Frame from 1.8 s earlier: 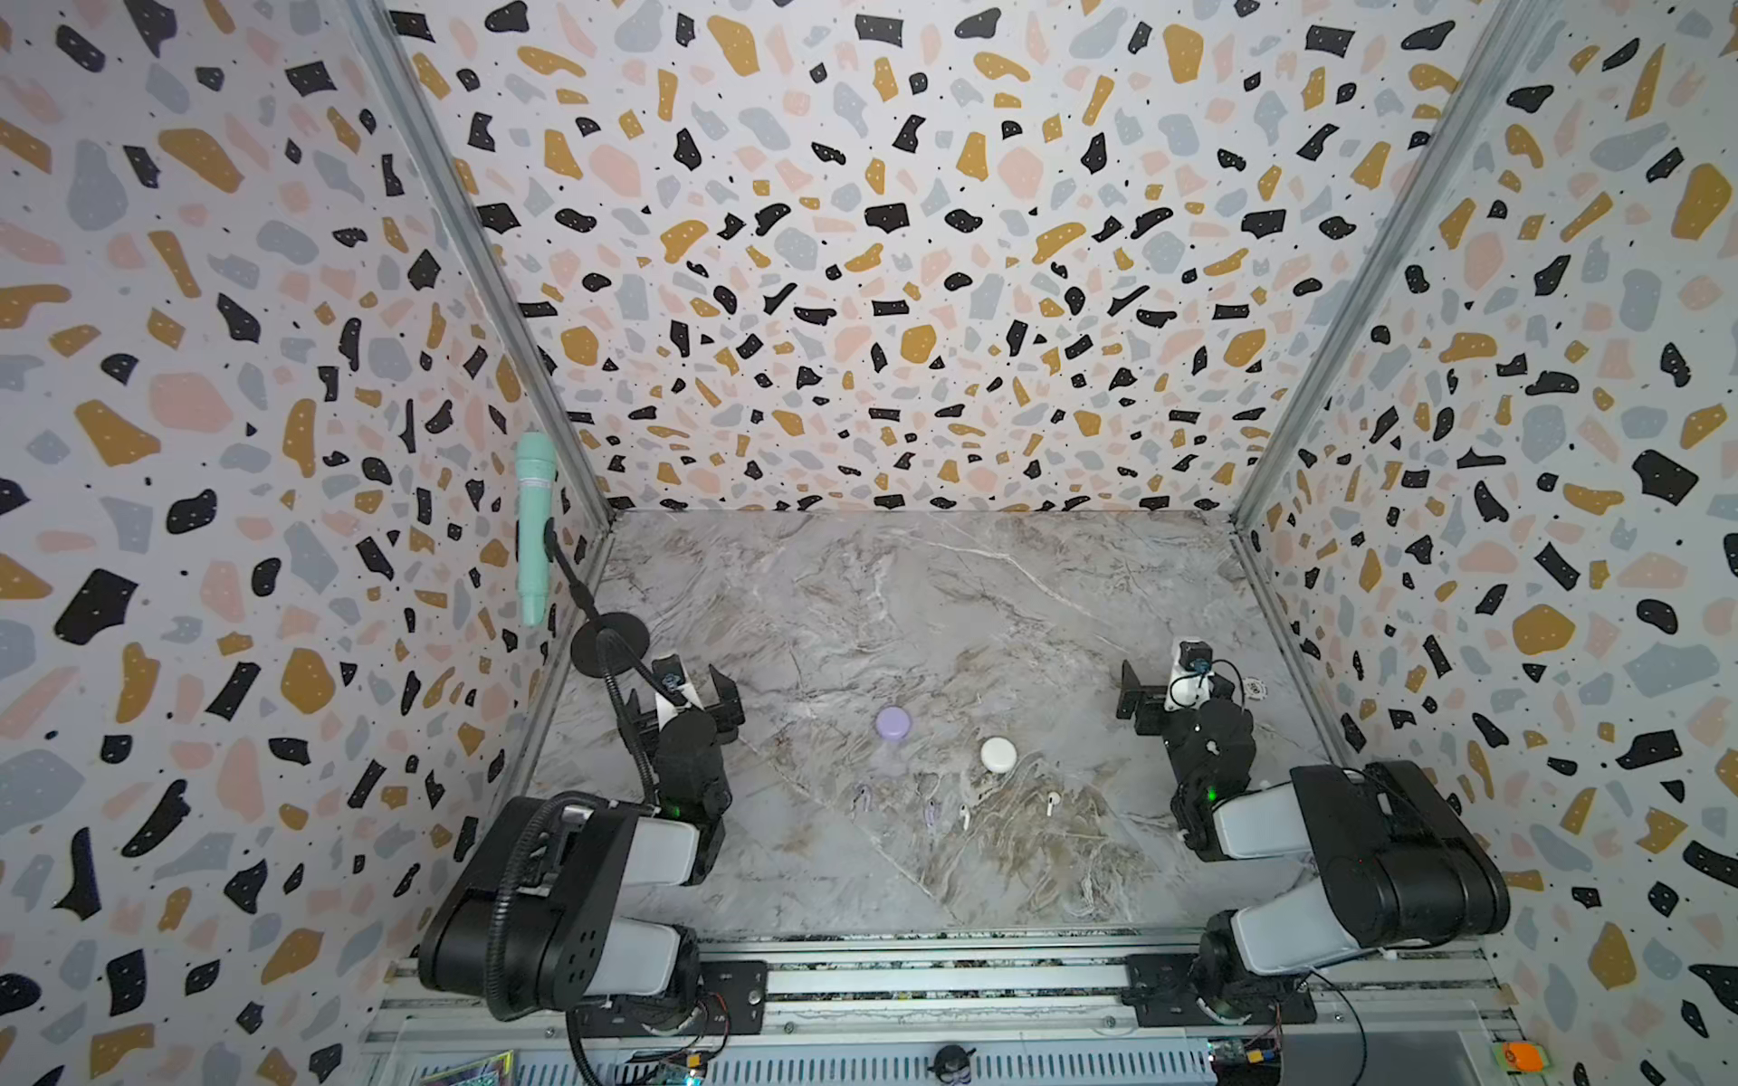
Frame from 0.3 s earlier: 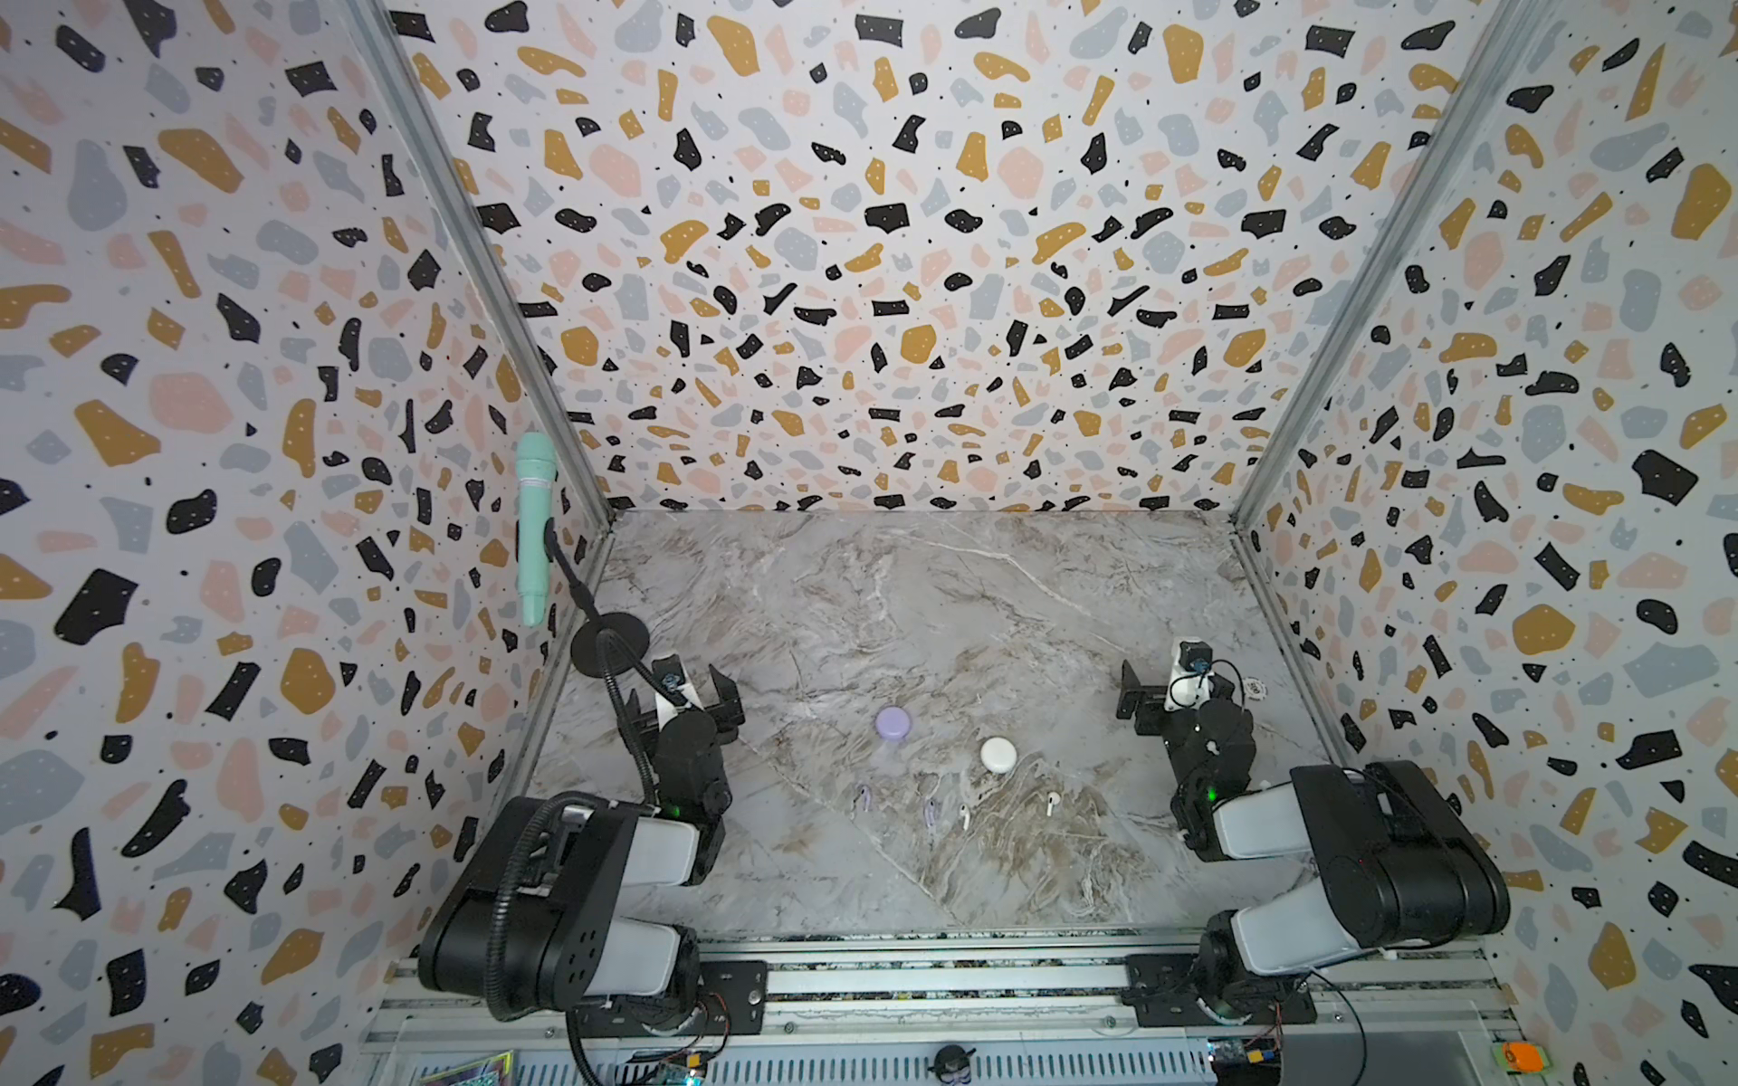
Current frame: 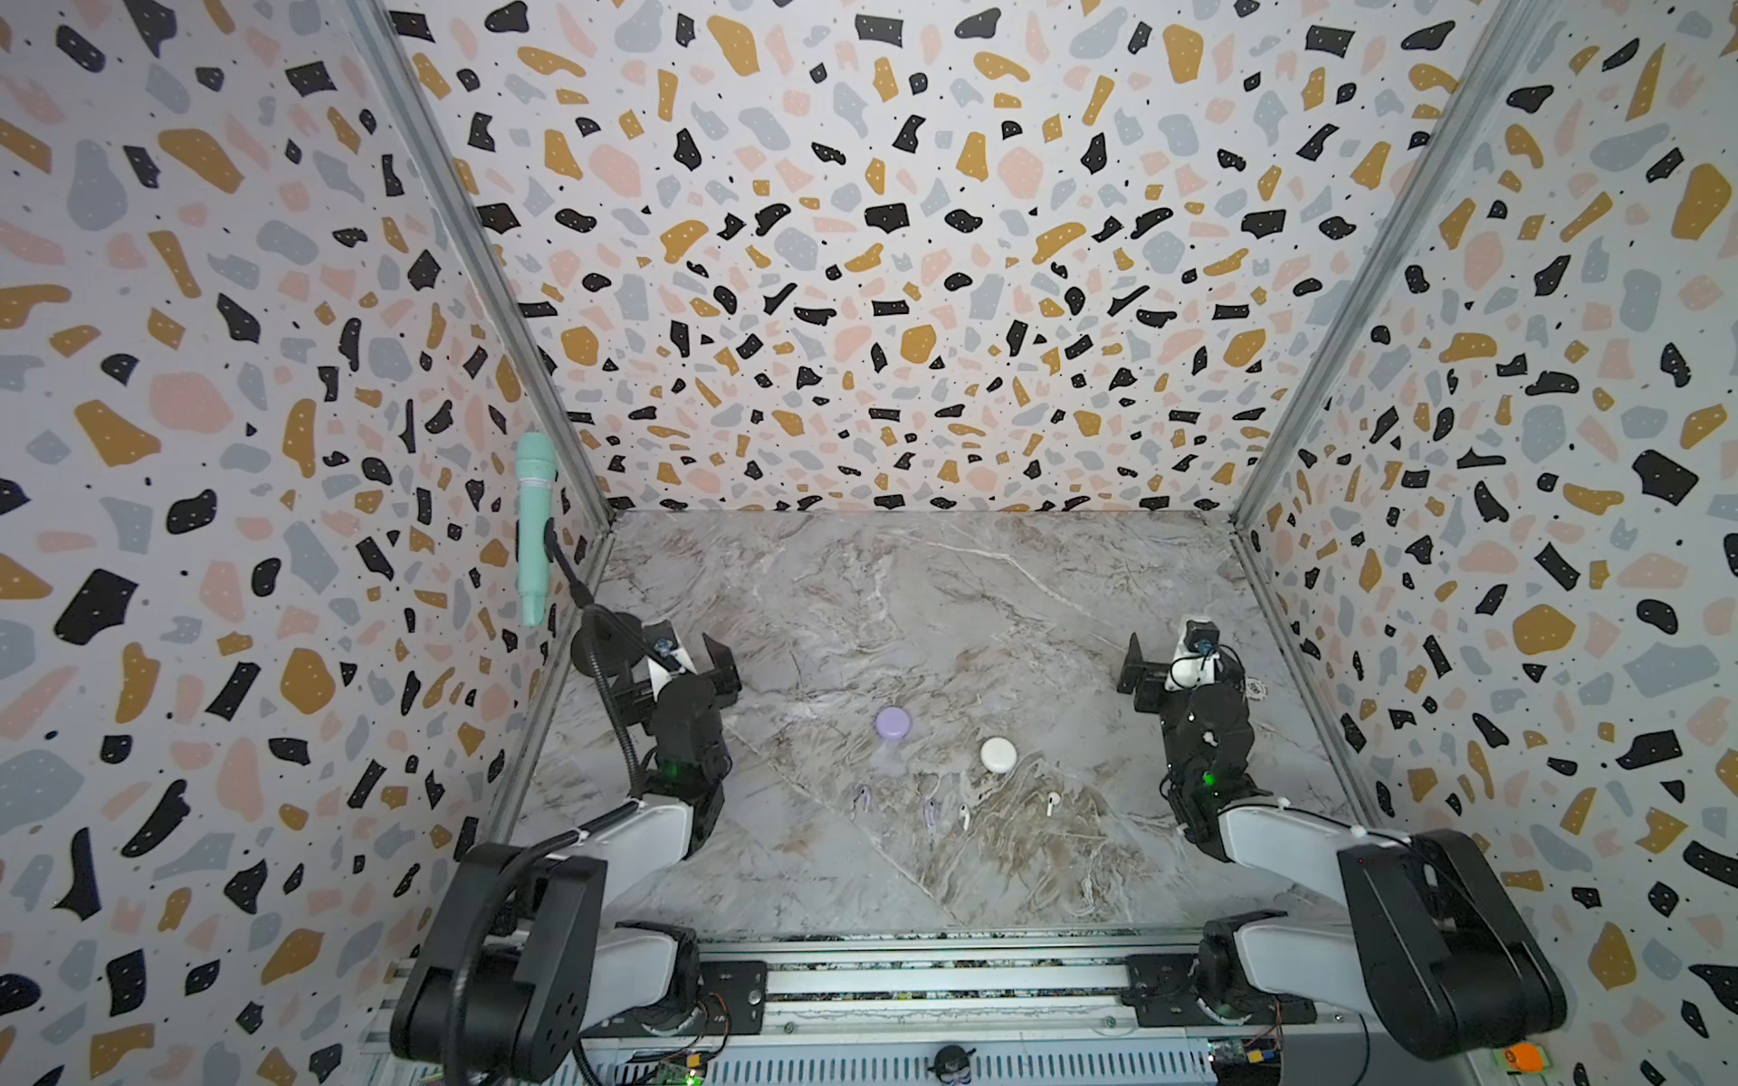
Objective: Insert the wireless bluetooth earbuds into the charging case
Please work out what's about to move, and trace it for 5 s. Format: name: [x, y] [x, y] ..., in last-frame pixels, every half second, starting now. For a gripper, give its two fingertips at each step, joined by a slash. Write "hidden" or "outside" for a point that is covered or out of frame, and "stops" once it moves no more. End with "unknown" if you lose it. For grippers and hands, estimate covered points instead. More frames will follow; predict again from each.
robot's left gripper: [624, 665]/[697, 640] [640, 639]/[695, 591] [737, 674]/[788, 629] [809, 711]/[865, 671] [853, 726]/[909, 689] [865, 731]/[923, 696] [862, 741]/[919, 708] [875, 734]/[922, 706] [868, 738]/[912, 714] [880, 732]/[913, 717] [882, 728]/[912, 720]
robot's right gripper: [1138, 637]/[1211, 644] [1187, 576]/[1230, 612] [1065, 602]/[1112, 625] [1059, 651]/[1118, 665] stops

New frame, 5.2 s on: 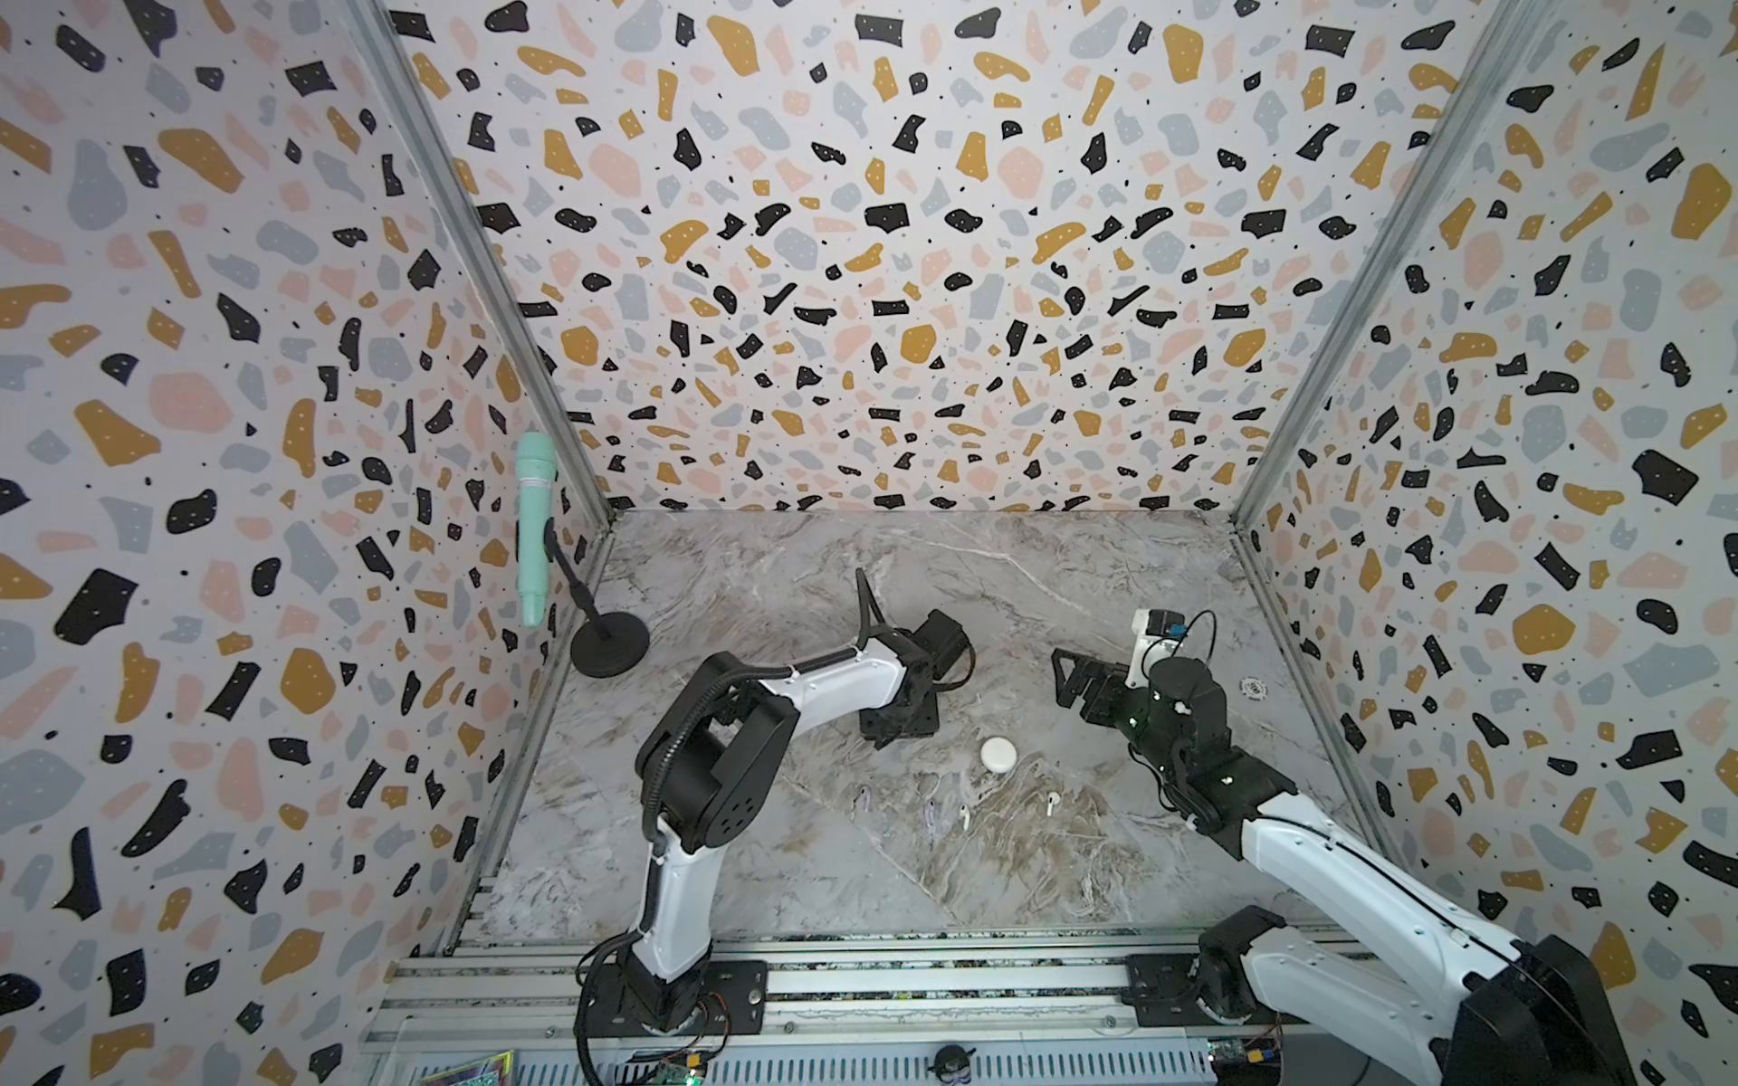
robot's left gripper: [881, 727]/[914, 726] [883, 716]/[915, 732] [869, 691]/[899, 716] [885, 731]/[906, 765] [897, 747]/[914, 785] stops
robot's right gripper: [1056, 654]/[1113, 668] [1026, 659]/[1077, 666] [978, 707]/[1011, 703] [951, 746]/[974, 726] [930, 771]/[946, 750] [920, 781]/[934, 764] [915, 789]/[926, 775] stops

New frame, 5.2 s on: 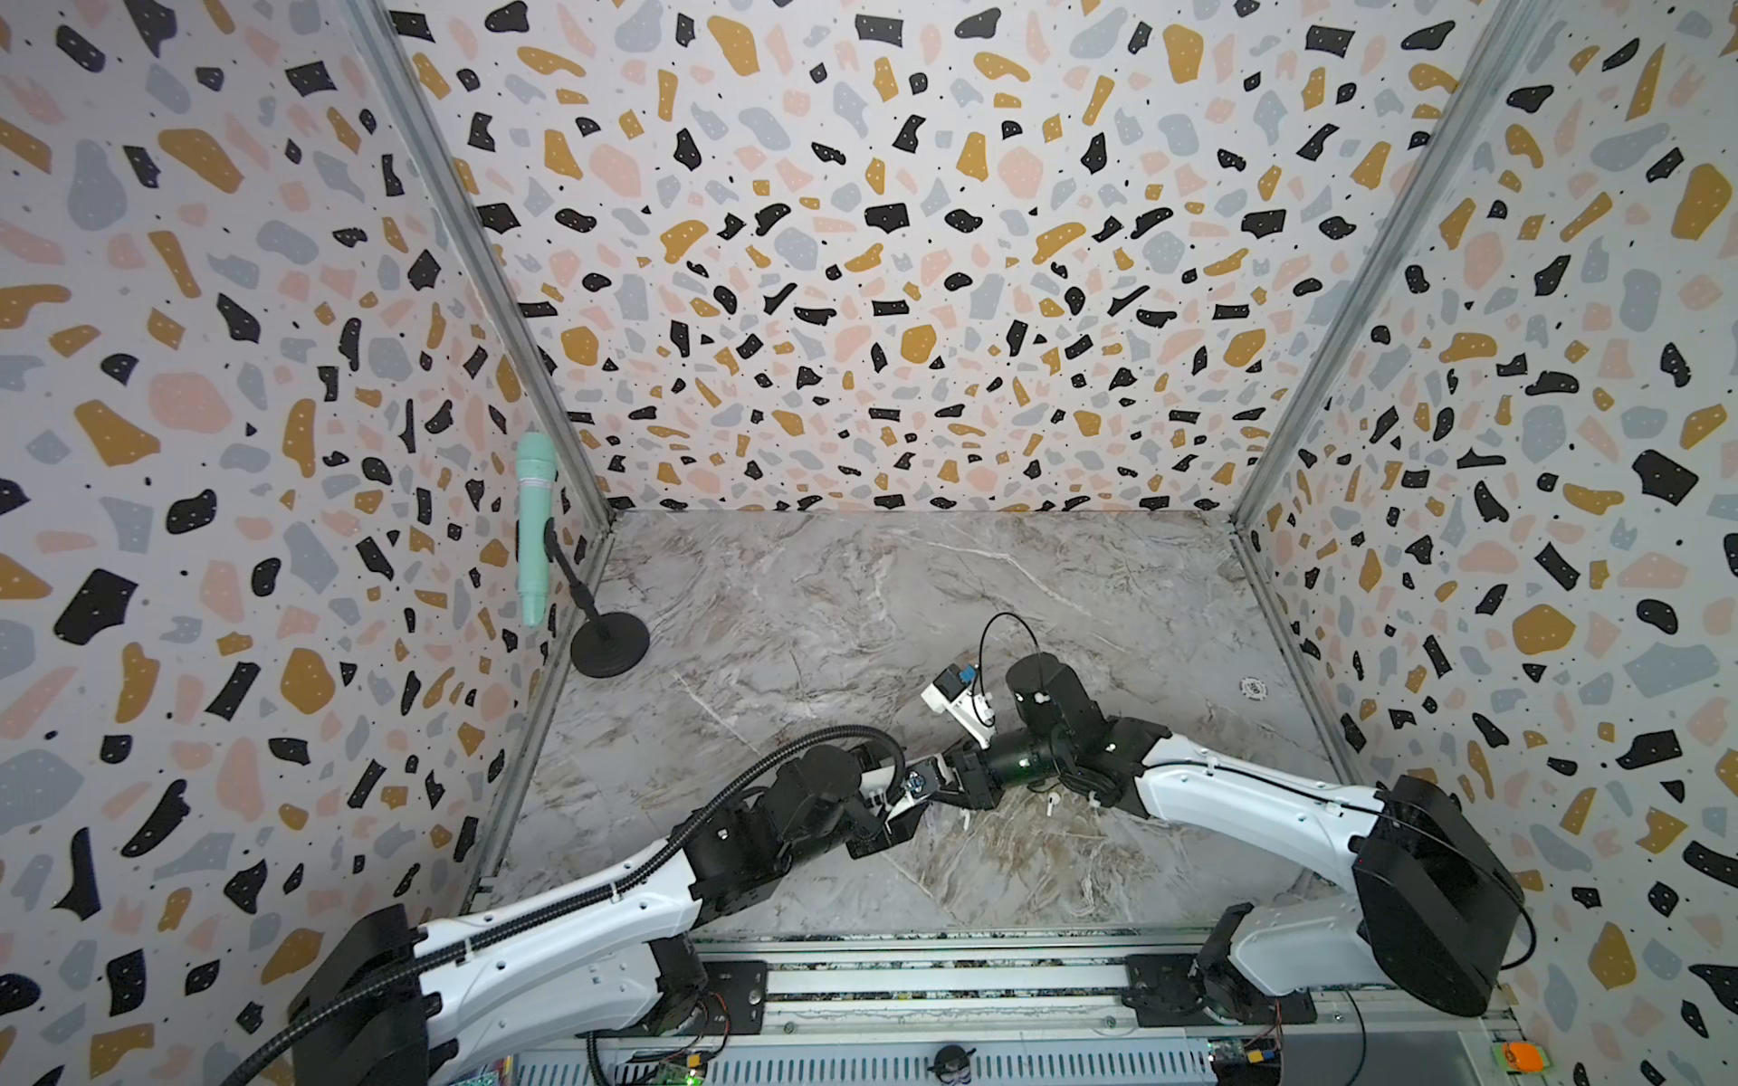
purple earbud charging case: hidden hidden [940, 714] [942, 722] [942, 741] [940, 761] [936, 777] [935, 787] [936, 798] [931, 799] [917, 780]
robot's left gripper: [900, 748]/[921, 801] [896, 725]/[936, 804] [904, 726]/[946, 806] [859, 698]/[918, 758] [884, 720]/[928, 782] [897, 739]/[924, 787] [924, 772]/[940, 812] [934, 790]/[942, 819] [937, 804]/[943, 825] [930, 813]/[935, 832] [914, 779]/[921, 798]
robot's right gripper: [909, 792]/[915, 785] [910, 757]/[915, 749] [941, 728]/[946, 717] [951, 739]/[955, 725] [951, 755]/[951, 739] [945, 781]/[943, 763] [944, 794]/[942, 776] [944, 805]/[942, 786] [945, 818]/[942, 799] [939, 822]/[936, 802] [959, 785]/[964, 731]

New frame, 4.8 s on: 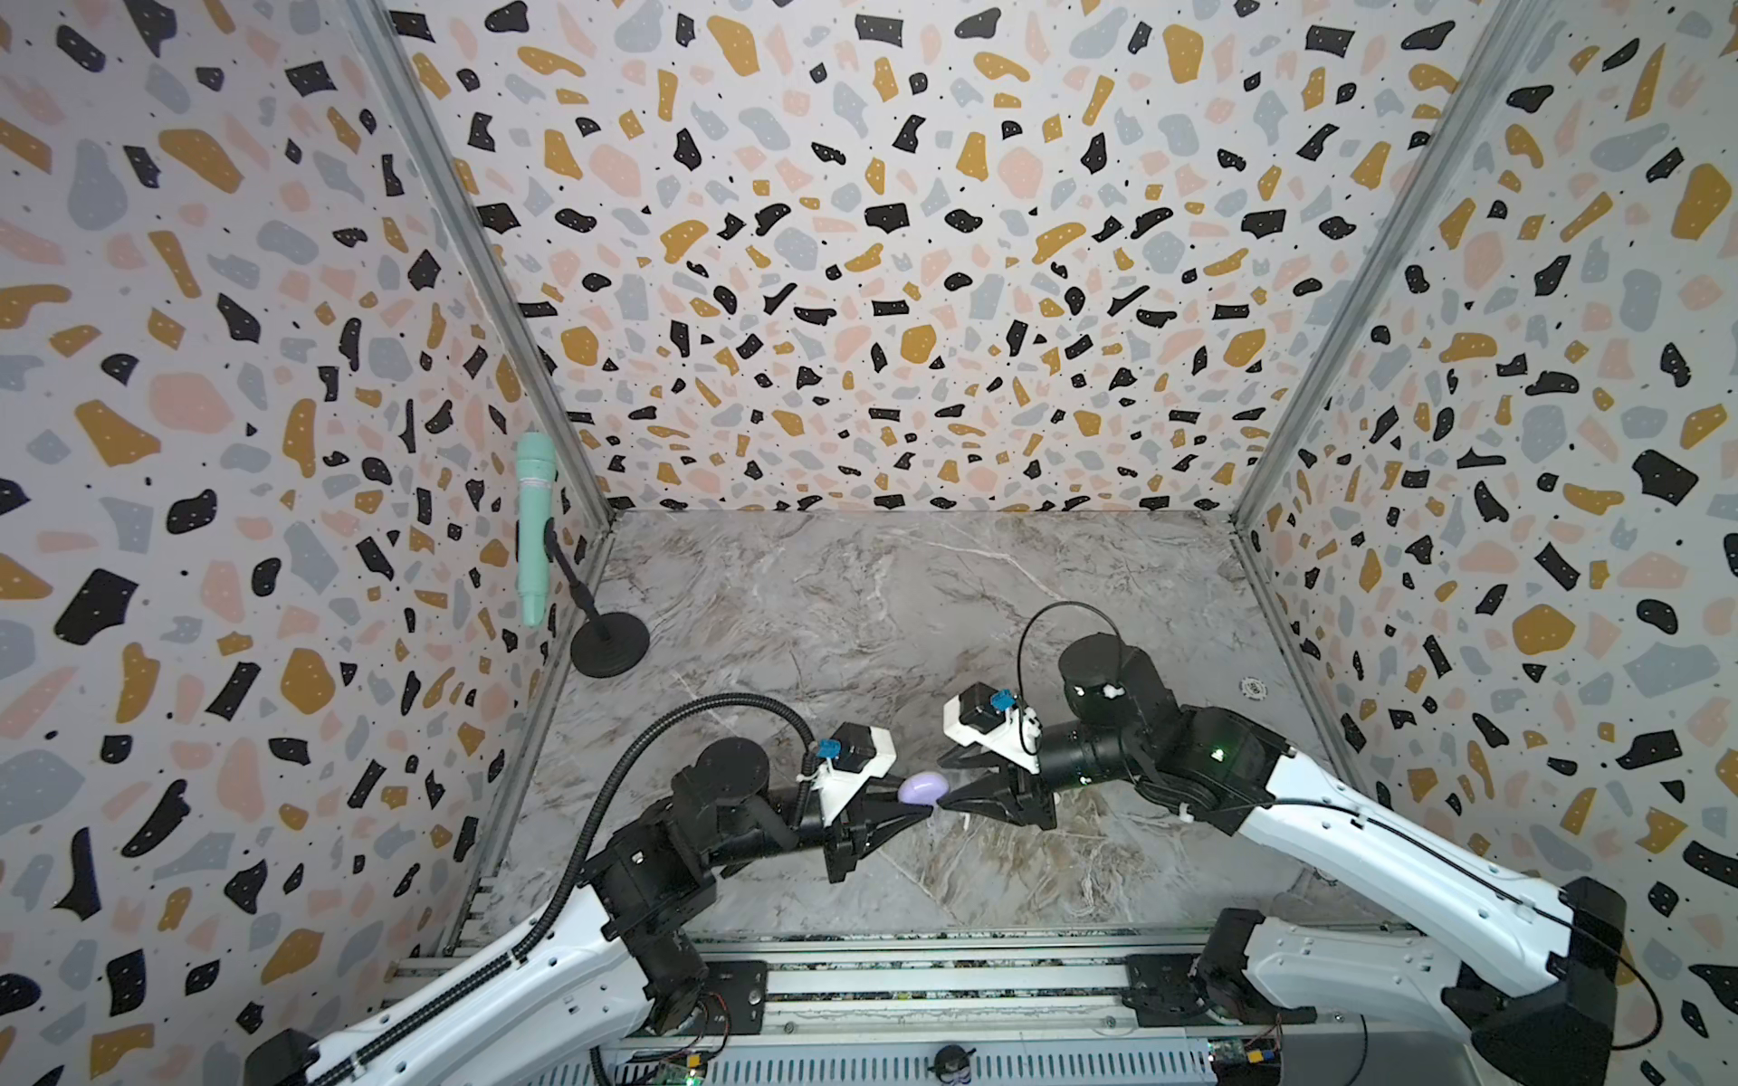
purple earbud charging case: [923, 787] [909, 769] [901, 734] [905, 741] [916, 768] [921, 779] stops
robot's left gripper: [923, 791]/[929, 810] [909, 767]/[917, 785] [902, 734]/[912, 750] [903, 728]/[913, 744] [917, 764]/[925, 782] [922, 776]/[928, 795] stops
robot's right gripper: [941, 803]/[941, 766] [974, 780]/[999, 691] [957, 755]/[991, 677] [943, 779]/[979, 695] [923, 802]/[961, 714] [928, 786]/[973, 702] [929, 782]/[975, 700] [926, 778]/[975, 695] [927, 776]/[975, 694] [927, 784]/[973, 699] [922, 811]/[957, 720]

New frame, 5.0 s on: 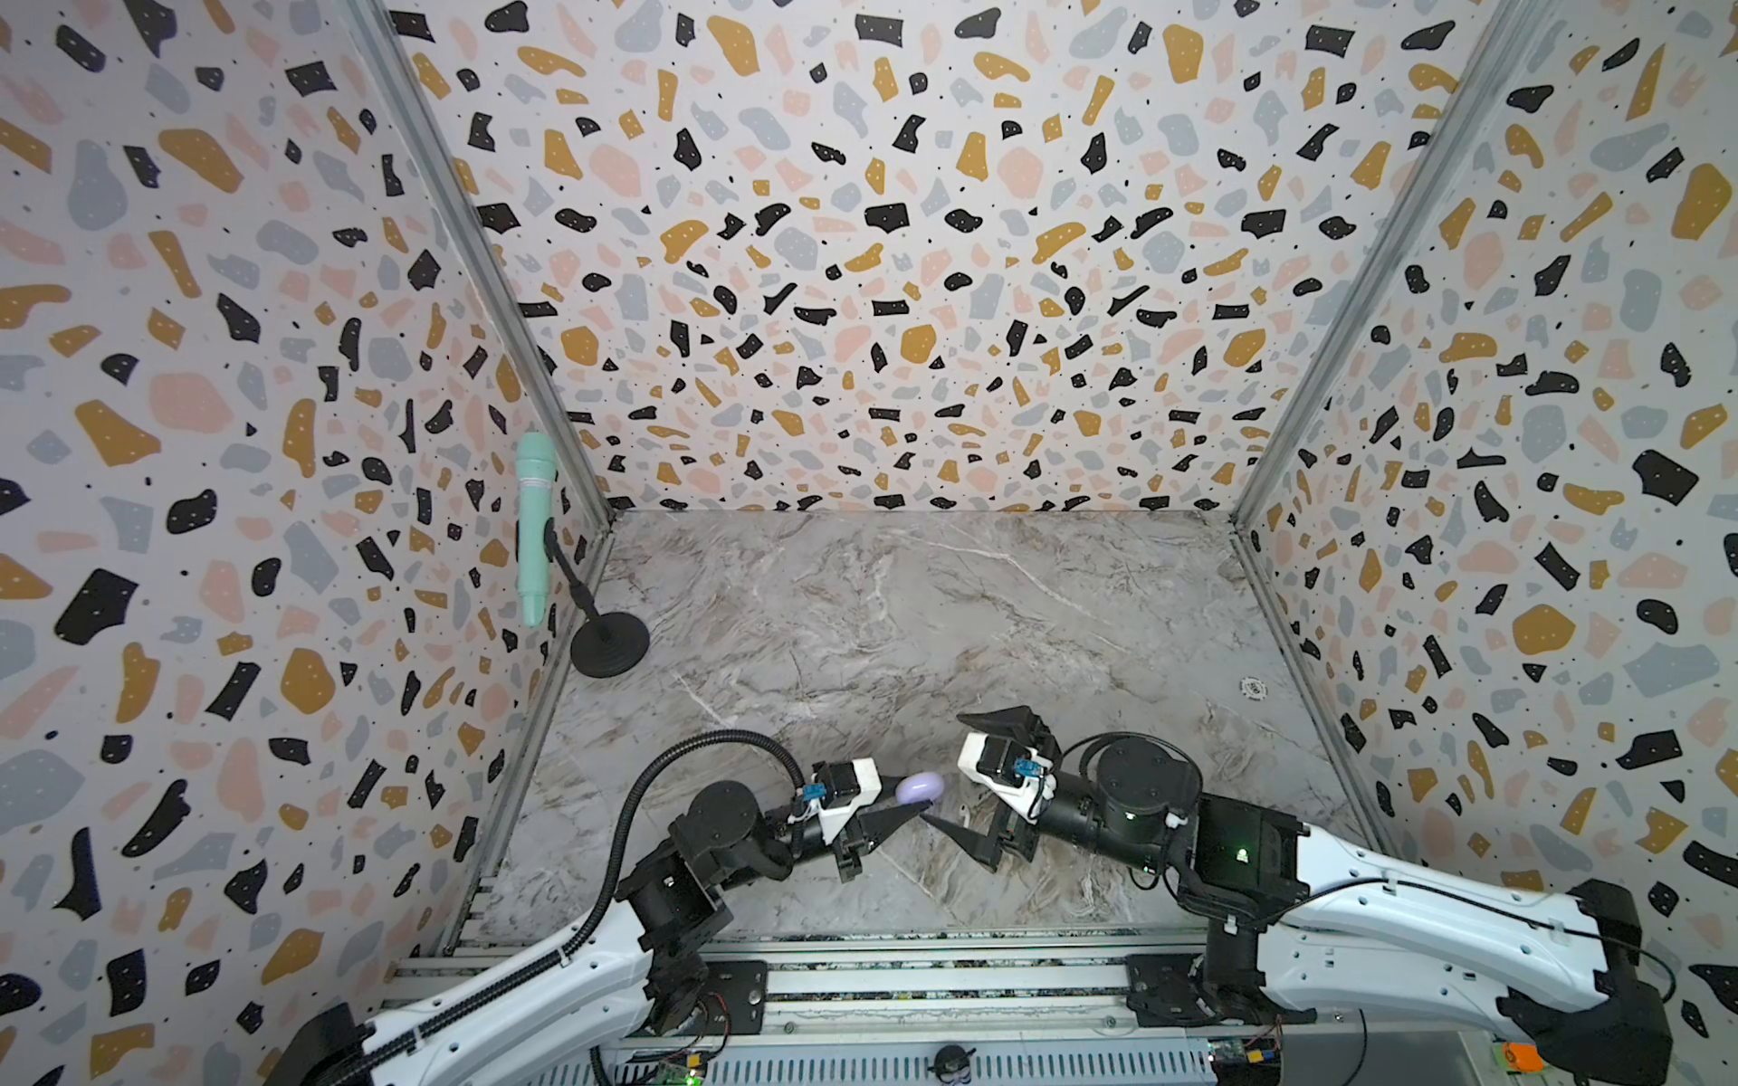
purple earbud charging case: [921, 787] [921, 787] [921, 779] [911, 768] [889, 753] [848, 738] [829, 736] stops
robot's left gripper: [920, 783]/[926, 802] [919, 783]/[926, 802] [919, 783]/[925, 802] [916, 780]/[923, 799] [900, 748]/[910, 767] [844, 733]/[857, 750] [825, 732]/[840, 747] stops
robot's right gripper: [923, 812]/[958, 720] [922, 795]/[965, 710] [930, 780]/[977, 699] [940, 766]/[993, 686] [999, 634]/[1063, 607] [969, 675]/[1025, 672] [920, 764]/[970, 755] [911, 786]/[940, 779] [913, 804]/[934, 798] stops

